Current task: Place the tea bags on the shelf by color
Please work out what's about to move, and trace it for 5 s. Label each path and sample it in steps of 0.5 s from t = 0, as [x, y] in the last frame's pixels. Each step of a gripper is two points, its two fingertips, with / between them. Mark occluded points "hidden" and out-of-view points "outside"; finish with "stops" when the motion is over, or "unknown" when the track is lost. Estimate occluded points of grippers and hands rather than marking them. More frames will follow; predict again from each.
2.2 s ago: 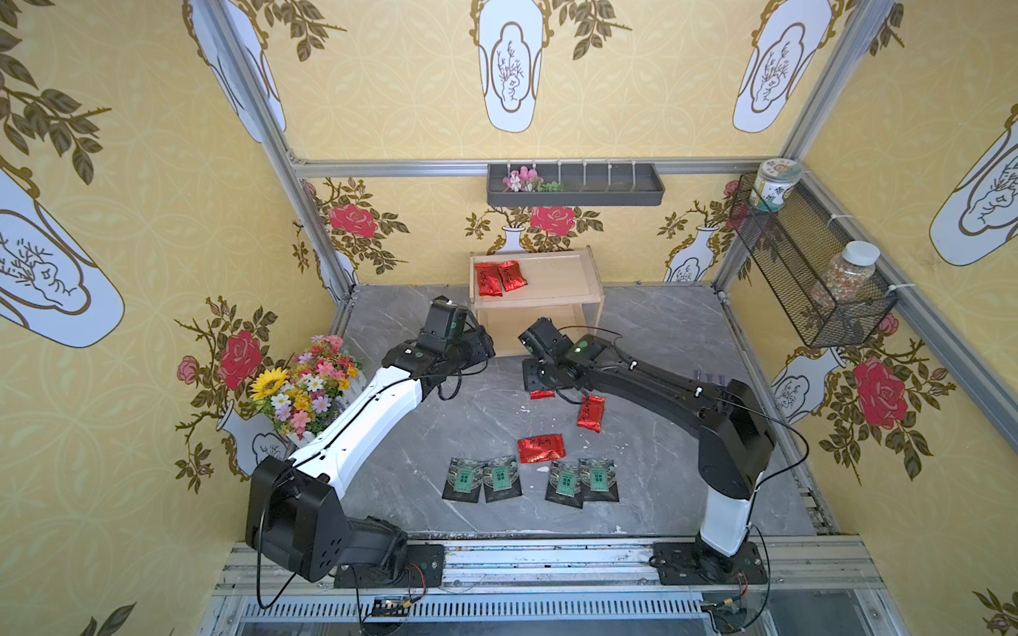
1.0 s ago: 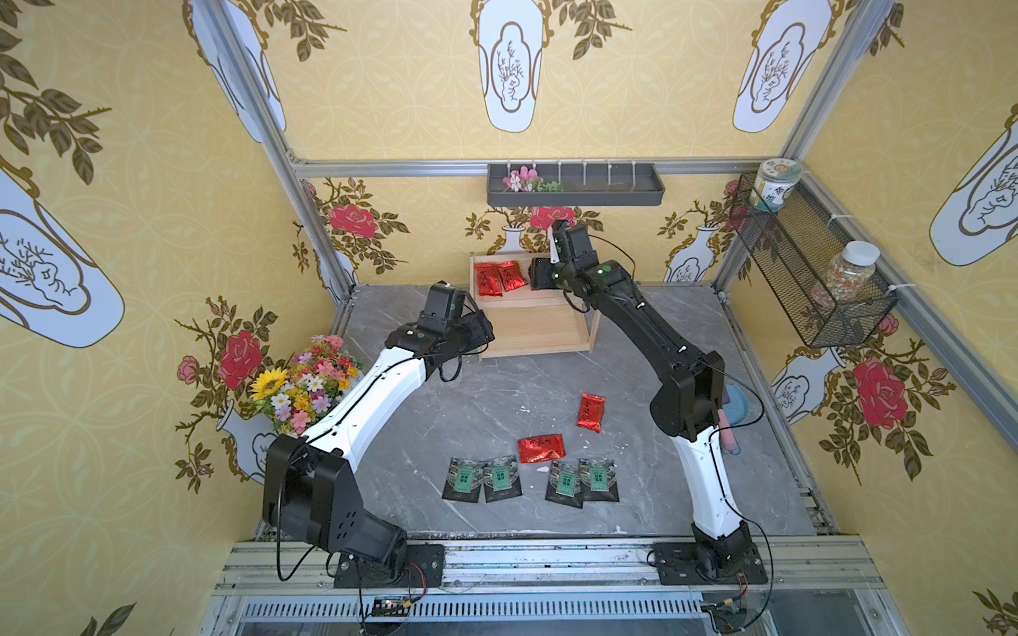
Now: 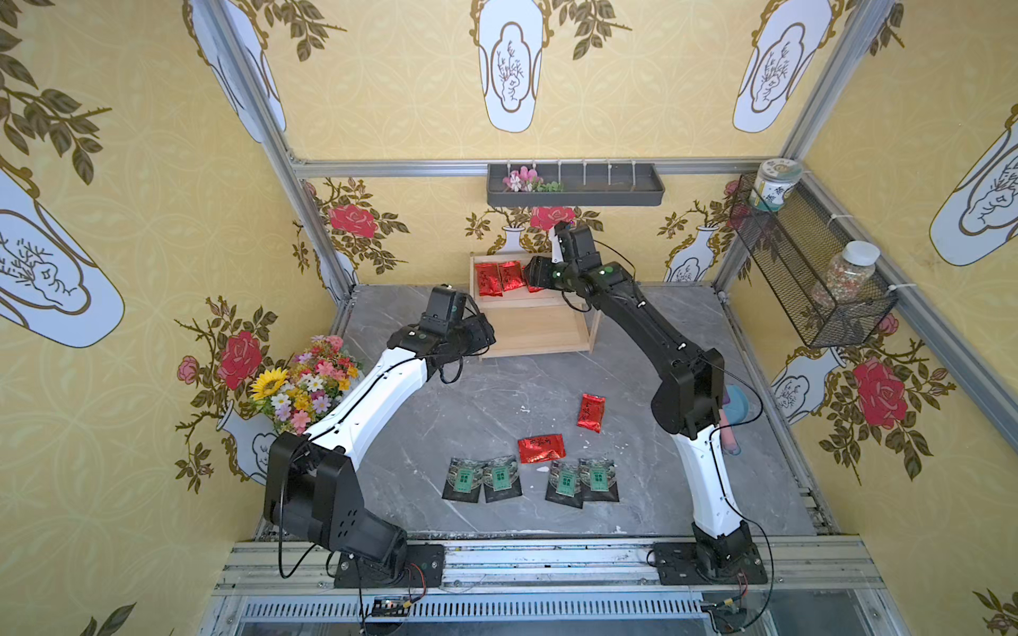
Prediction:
red tea bag: [590, 413] [590, 413] [590, 413] [590, 413] [590, 413] [590, 413] [590, 413] [590, 413] [590, 413] [593, 405] [592, 337]
robot's left gripper: [466, 341]/[492, 329] [465, 342]/[491, 330] [466, 358]/[490, 345] [472, 367]/[495, 355] [472, 368]/[496, 356] [473, 370]/[496, 357] [473, 370]/[496, 358] [473, 369]/[496, 357] [473, 369]/[496, 357] [473, 365]/[497, 352] [473, 356]/[497, 343]
robot's right gripper: [524, 270]/[546, 273] [525, 268]/[548, 273] [551, 309]/[581, 311] [576, 382]/[611, 386] [578, 409]/[610, 416] [577, 409]/[604, 415] [577, 409]/[602, 415] [579, 408]/[603, 413] [581, 408]/[602, 413] [581, 399]/[603, 403] [579, 327]/[602, 331]

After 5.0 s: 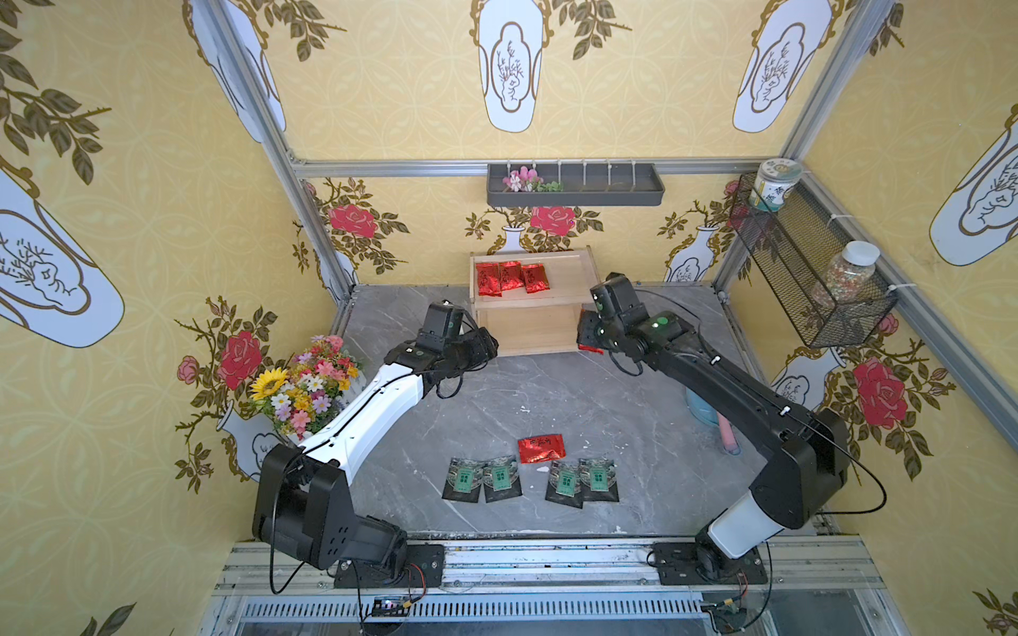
red tea bag: [592, 337] [572, 295] [561, 277] stops
red tea bag: [541, 448] [541, 448] [541, 448] [541, 448] [541, 448] [541, 448] [541, 448] [541, 448] [544, 431] [540, 419] [534, 413]
robot's left gripper: [473, 356]/[497, 343] [473, 351]/[497, 339] [474, 350]/[498, 337] [474, 349]/[498, 336] [472, 358]/[496, 345] [488, 385]/[510, 376] [496, 395]/[517, 386] stops
robot's right gripper: [579, 327]/[602, 331] [552, 273]/[573, 274] [551, 269]/[573, 271] [548, 270]/[569, 273] [549, 283]/[576, 283] [531, 397]/[556, 384] [523, 460]/[547, 427] [538, 465]/[562, 434] [548, 447]/[576, 422] [554, 428]/[584, 412] [545, 408]/[571, 399]

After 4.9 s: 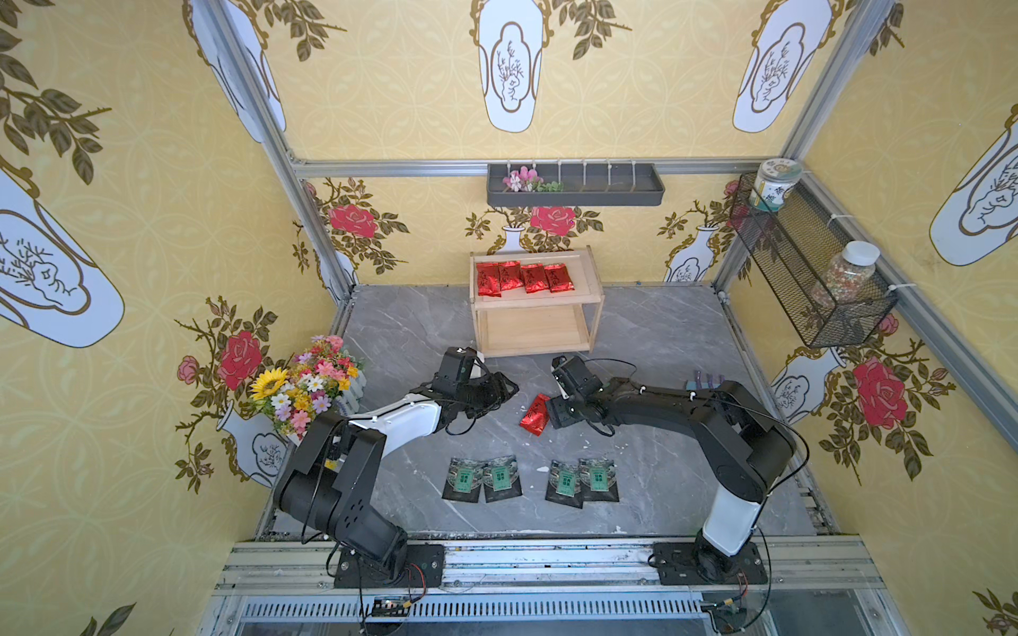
red tea bag: [536, 413] [527, 411] [523, 410] [523, 410] [523, 410] [522, 410] [533, 380] [564, 316] [582, 270] stops
robot's left gripper: [500, 400]/[518, 389] [499, 399]/[516, 388] [501, 387]/[515, 378] [506, 385]/[519, 377] [506, 395]/[518, 387] [506, 394]/[519, 386] [499, 371]/[511, 363] [499, 339]/[513, 330] stops
robot's right gripper: [550, 413]/[577, 402] [529, 398]/[550, 391] [535, 397]/[554, 396] [539, 418]/[552, 427] [535, 413]/[541, 420] [537, 416]/[538, 417] [546, 401]/[547, 401] [588, 317]/[588, 318] [600, 273]/[600, 273] [594, 275]/[595, 276] [591, 276]/[592, 276]

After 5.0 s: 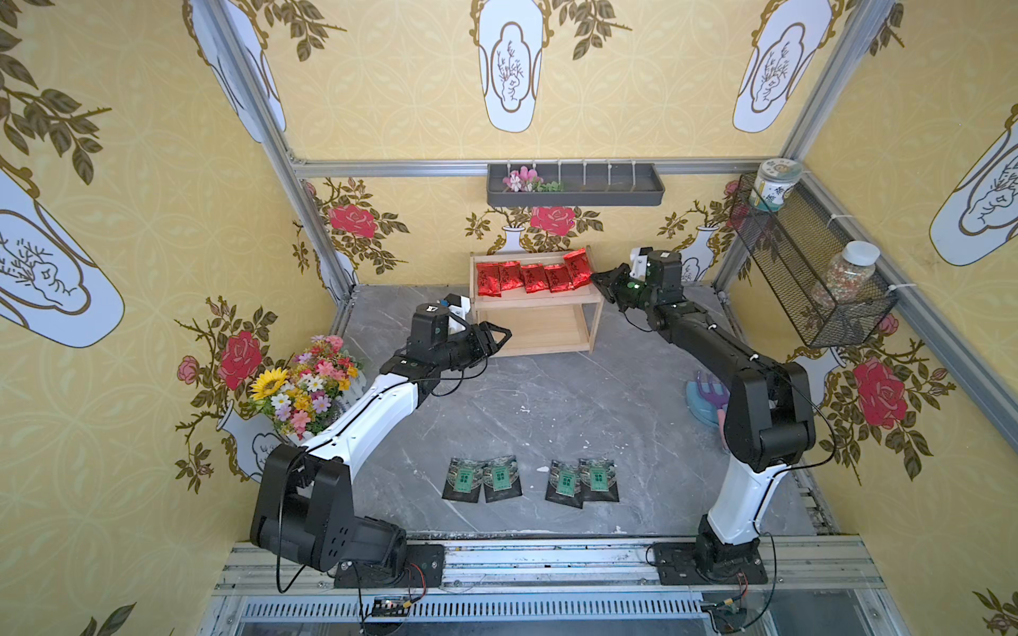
dark green tea bag: [501, 479] [501, 479] [501, 479] [501, 479] [501, 479] [502, 470] [505, 451] [506, 444] stops
robot's left gripper: [495, 343]/[510, 333] [494, 343]/[509, 333] [493, 344]/[508, 334] [485, 367]/[501, 355] [475, 401]/[492, 386] [472, 407]/[489, 391] [477, 413]/[492, 399] [496, 427]/[509, 415] [496, 435]/[509, 422] stops
robot's right gripper: [591, 276]/[592, 276] [588, 270]/[592, 277] [593, 271]/[598, 280] [556, 354]/[576, 354] [497, 491]/[519, 453] [496, 493]/[517, 456] [502, 464]/[527, 431] [514, 430]/[534, 425] [517, 432]/[528, 434] [512, 434]/[521, 437] [511, 430]/[511, 431]

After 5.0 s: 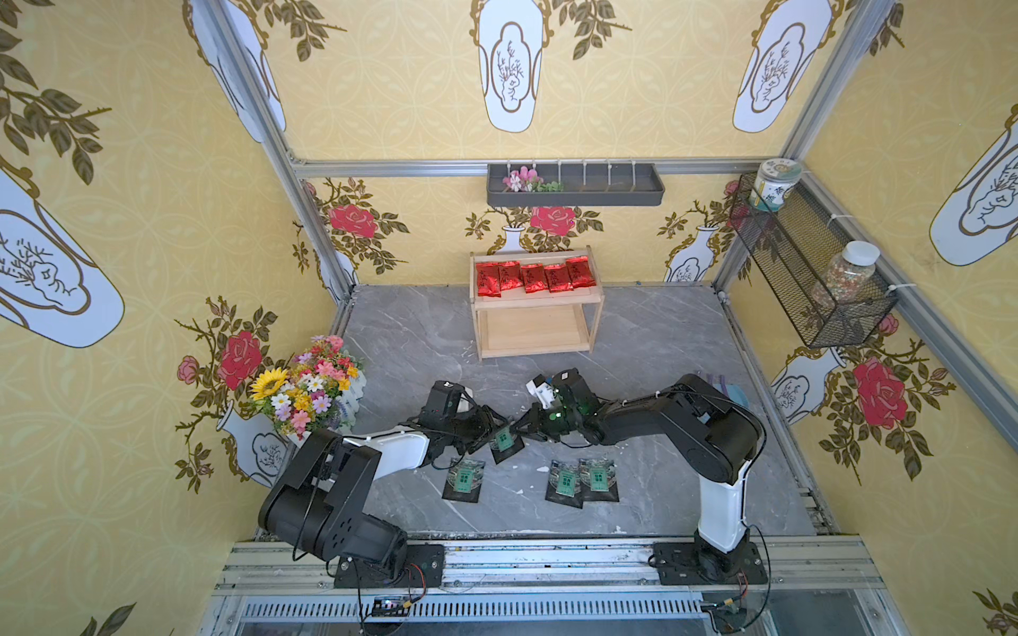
dark green tea bag: [506, 442] [517, 413] [515, 410] [513, 406] [512, 398] [511, 389] [510, 379] [506, 366] [502, 352] [499, 341] [496, 336]
robot's left gripper: [494, 435]/[507, 422] [486, 414]/[497, 399] [502, 403]/[504, 394] [503, 399]/[504, 396] [503, 395]/[503, 394] [501, 382]/[501, 381] [504, 379]/[503, 378] [491, 374]/[491, 365] [465, 366]/[472, 355] [463, 378]/[471, 365] [461, 378]/[470, 366]
robot's right gripper: [511, 430]/[511, 431] [524, 403]/[524, 404] [517, 396]/[517, 396] [517, 396]/[518, 397] [526, 397]/[530, 404] [525, 393]/[526, 406] [520, 392]/[520, 395] [518, 384]/[518, 385] [511, 365]/[511, 366] [501, 347]/[501, 347] [498, 344]/[498, 344]

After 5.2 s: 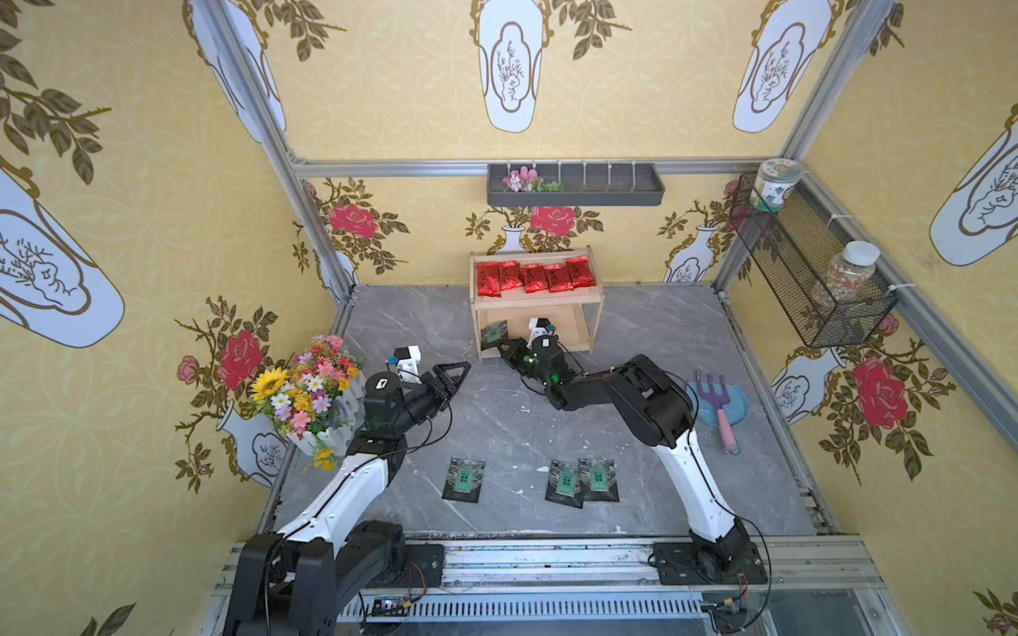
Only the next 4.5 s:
dark green tea bag: [463, 480] [463, 480] [463, 480] [463, 480] [463, 480] [463, 480] [463, 480] [463, 480] [463, 480] [476, 450]
robot's left gripper: [460, 378]/[469, 365] [459, 378]/[468, 365] [459, 378]/[468, 365] [459, 378]/[467, 365] [459, 378]/[467, 365] [457, 377]/[466, 364] [454, 380]/[463, 365] [443, 399]/[455, 378] [439, 410]/[453, 386] [440, 419]/[454, 395]
robot's right gripper: [496, 341]/[497, 342] [496, 340]/[497, 340] [497, 340]/[500, 344] [495, 342]/[499, 347] [493, 341]/[500, 348] [493, 340]/[504, 351] [491, 364]/[506, 372] [452, 471]/[475, 441] [456, 501]/[472, 460] [471, 468]/[492, 433]

